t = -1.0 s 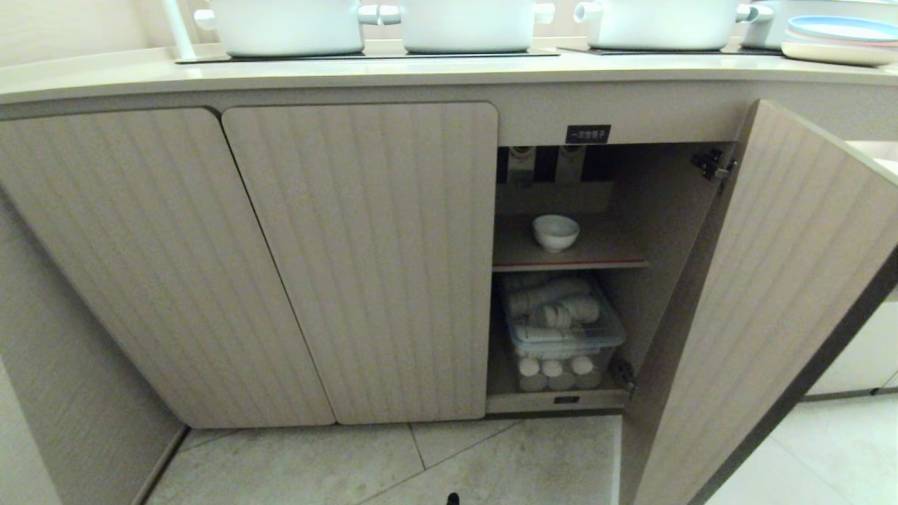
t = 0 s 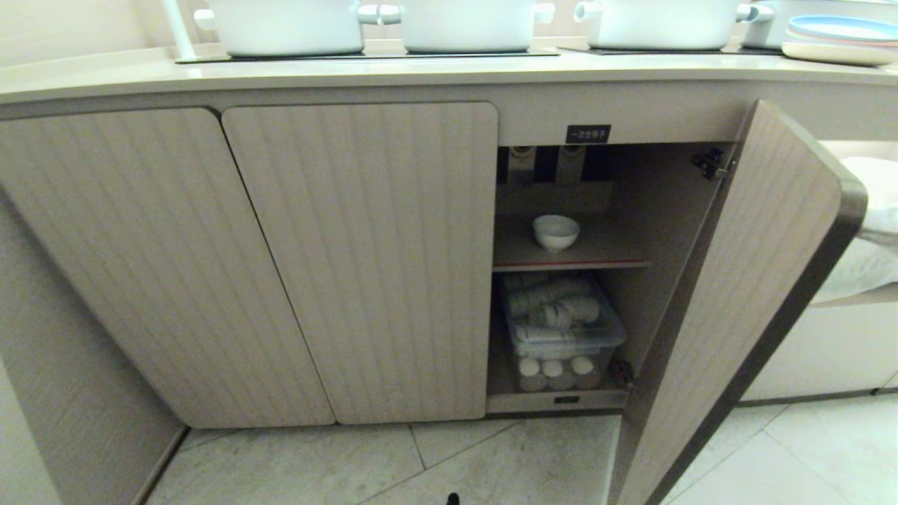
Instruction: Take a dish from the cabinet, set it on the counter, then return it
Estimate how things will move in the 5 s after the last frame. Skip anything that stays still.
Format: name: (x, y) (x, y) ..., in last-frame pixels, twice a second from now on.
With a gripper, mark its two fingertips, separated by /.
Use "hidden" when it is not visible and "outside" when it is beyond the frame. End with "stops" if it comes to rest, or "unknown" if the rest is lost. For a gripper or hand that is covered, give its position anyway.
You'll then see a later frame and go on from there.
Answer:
ribbed beige cabinet door: (730, 324) (709, 321) (693, 317) (670, 308) (640, 291) (621, 274) (618, 268) (615, 261) (613, 256) stops
robot's right gripper: (828, 225)/(829, 227) (785, 227)/(786, 230) (751, 214)/(752, 216) (711, 202)/(712, 204) (662, 166)/(663, 168) (649, 156)/(651, 157) (683, 173)/(685, 174) (743, 213)/(745, 213) (780, 280)/(783, 280) (838, 386)/(842, 386) (884, 457)/(888, 457)

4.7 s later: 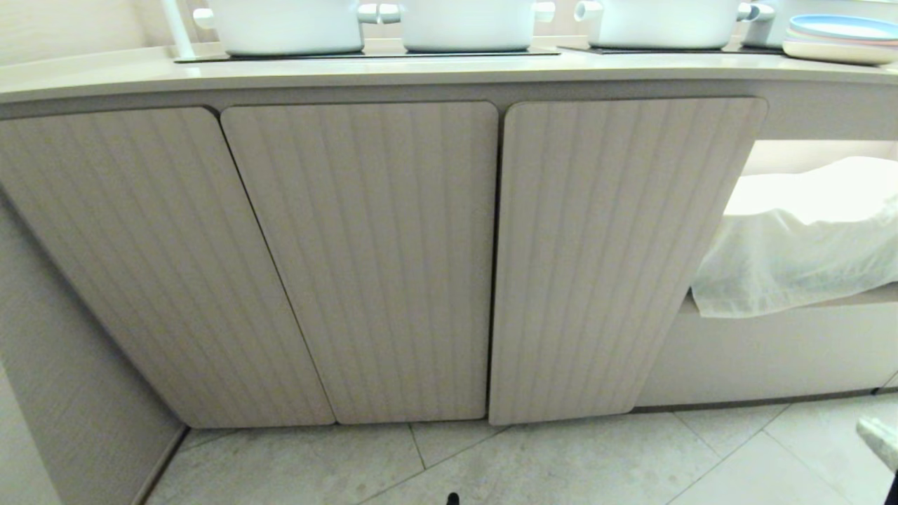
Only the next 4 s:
robot's right gripper: (864, 428)/(867, 428) (897, 498)/outside outside outside outside stops

